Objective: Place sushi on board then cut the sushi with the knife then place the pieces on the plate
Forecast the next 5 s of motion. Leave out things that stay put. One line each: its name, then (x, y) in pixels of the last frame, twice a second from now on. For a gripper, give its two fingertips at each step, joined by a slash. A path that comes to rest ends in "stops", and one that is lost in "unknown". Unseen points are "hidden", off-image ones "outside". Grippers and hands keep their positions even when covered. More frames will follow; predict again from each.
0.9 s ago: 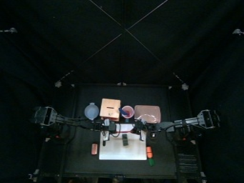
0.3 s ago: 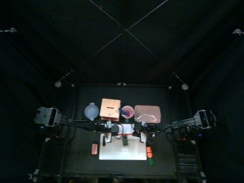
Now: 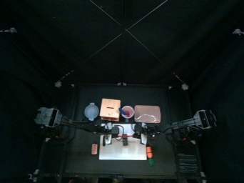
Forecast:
dark green sushi piece: (125, 136) (125, 136) (125, 136) (125, 135) (125, 134) (125, 131) stops

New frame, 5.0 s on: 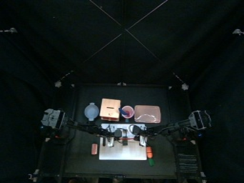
red plastic knife: (130, 139) (130, 140) (130, 140) (130, 141) (130, 142) (130, 143) (130, 144) (129, 144) (129, 145) (129, 147) (132, 147)
dark green sushi piece: (125, 144) (125, 145) (125, 146) (125, 146) (125, 146) (125, 146) (125, 146) (125, 146) (125, 147) (125, 149) (125, 150)
left gripper: (120, 140)/(120, 138) (120, 140)/(120, 139) (120, 141)/(120, 140) (120, 142)/(120, 140) (120, 143)/(120, 141) (120, 144)/(120, 142) (120, 144)/(120, 143) (119, 145)/(120, 143) (119, 146)/(119, 144) (119, 147)/(119, 146) (119, 147)/(119, 144)
right gripper: (133, 140)/(133, 138) (134, 140)/(133, 139) (134, 141)/(133, 139) (134, 141)/(133, 140) (134, 143)/(133, 141) (134, 144)/(133, 142) (134, 144)/(133, 143) (134, 145)/(133, 143) (133, 146)/(133, 144) (133, 148)/(132, 146) (136, 147)/(136, 146)

